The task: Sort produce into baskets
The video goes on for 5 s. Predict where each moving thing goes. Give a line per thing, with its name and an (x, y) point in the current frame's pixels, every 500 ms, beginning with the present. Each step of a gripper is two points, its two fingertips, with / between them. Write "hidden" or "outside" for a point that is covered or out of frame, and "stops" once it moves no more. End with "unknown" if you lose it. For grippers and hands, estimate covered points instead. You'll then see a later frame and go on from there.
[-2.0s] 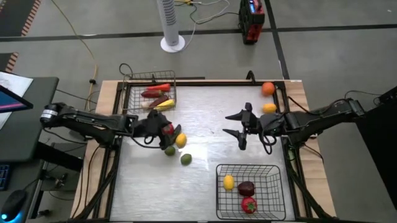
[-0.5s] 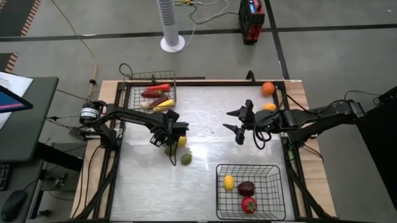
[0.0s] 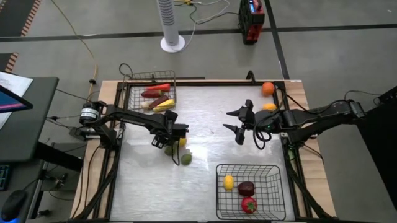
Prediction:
red pomegranate: hidden hidden hidden hidden hidden (196, 141) (218, 172) (225, 187) (227, 194) (229, 199) (230, 203)
robot's left gripper: (169, 123)/(164, 134) (167, 123)/(163, 136) (159, 126)/(156, 139) (158, 126)/(155, 138) (163, 116)/(162, 127) (199, 137)/(200, 150) (220, 169)/(219, 181) (228, 181)/(225, 196) (208, 152)/(206, 170) (185, 144)/(187, 160) (190, 145)/(192, 160)
robot's right gripper: (223, 125)/(227, 113) (223, 125)/(227, 113) (223, 125)/(227, 114) (223, 125)/(226, 114) (223, 125)/(227, 114) (236, 120)/(241, 109) (245, 113)/(251, 103) (245, 114)/(251, 104) (244, 116)/(250, 106) stops

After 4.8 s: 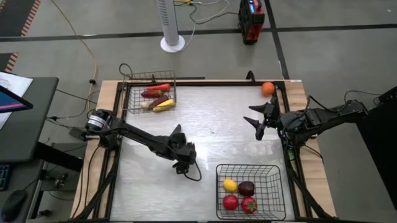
yellow lemon: hidden hidden hidden hidden (181, 139) hidden hidden hidden hidden hidden (213, 156)
robot's left gripper: (187, 146)/(189, 161) (193, 146)/(195, 161) (192, 148)/(194, 156) (214, 150)/(214, 156) (223, 171)/(223, 179) (202, 150)/(202, 162) (186, 136)/(189, 146) (181, 134)/(186, 143) (181, 137)/(185, 144) (189, 141)/(191, 146) (214, 151)/(214, 157)

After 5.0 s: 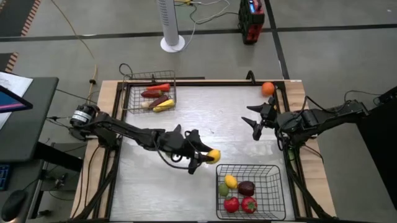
yellow lemon: (213, 156) (220, 170) (224, 181) stops
robot's left gripper: (214, 151)/(214, 157) (222, 169)/(222, 175) (226, 173)/(225, 184) (202, 152)/(203, 164) (175, 132)/(181, 141) (171, 130)/(177, 137) (172, 129)/(177, 136) (176, 131)/(176, 133) (180, 129)/(180, 130) (176, 130)/(180, 137) (177, 132)/(180, 138)

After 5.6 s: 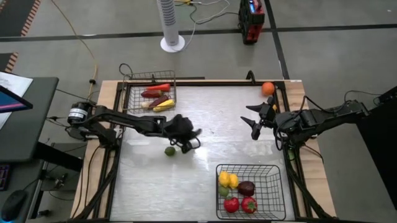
dark green cucumber: (191, 136) (176, 111) (162, 86) hidden (156, 97) stops
robot's left gripper: (195, 134)/(196, 137) (206, 130)/(207, 134) (166, 81)/(170, 83) (155, 80)/(162, 85) (181, 132)/(181, 141) (174, 143)/(177, 152) (173, 149)/(174, 160) (169, 147)/(170, 158) (150, 153)/(149, 165) (145, 150)/(144, 161) (147, 153)/(146, 162)

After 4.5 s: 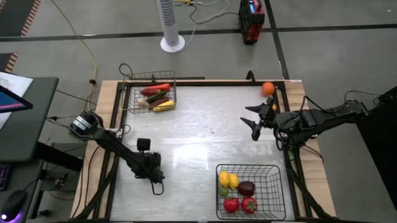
dark green lime: hidden hidden hidden hidden (219, 178) (232, 182) (235, 192) (237, 193) stops
robot's left gripper: (145, 150)/(144, 161) (147, 153)/(146, 162) (155, 156)/(155, 163) (192, 168)/(192, 176) (221, 178)/(220, 186) (232, 172)/(231, 185) (230, 158)/(228, 171) (198, 126)/(201, 138) (171, 110)/(174, 121) (167, 113)/(169, 124) (165, 121)/(166, 133)
robot's right gripper: (240, 118)/(246, 107) (240, 118)/(246, 107) (240, 118)/(246, 107) (239, 118)/(245, 108) (239, 116)/(245, 106) (242, 115)/(248, 104) (245, 113)/(251, 104) (250, 111)/(259, 103) (253, 112)/(261, 106) (256, 108)/(265, 103) (262, 104)/(273, 102)

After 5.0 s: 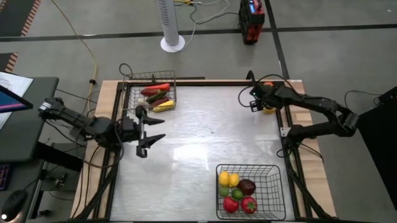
yellow-orange fruit: (269, 108) (268, 108) (249, 108) (245, 110) (244, 111) (244, 112) (246, 111) (249, 113) hidden hidden hidden
robot's right gripper: (262, 104)/(273, 102) (266, 108)/(276, 106) (247, 114)/(256, 111) (238, 104)/(247, 100) (236, 108)/(244, 102) (235, 110)/(243, 104) (238, 110)/(250, 103) (242, 112)/(254, 106) (240, 112)/(251, 105) (236, 116)/(243, 111) (224, 137)/(229, 131)

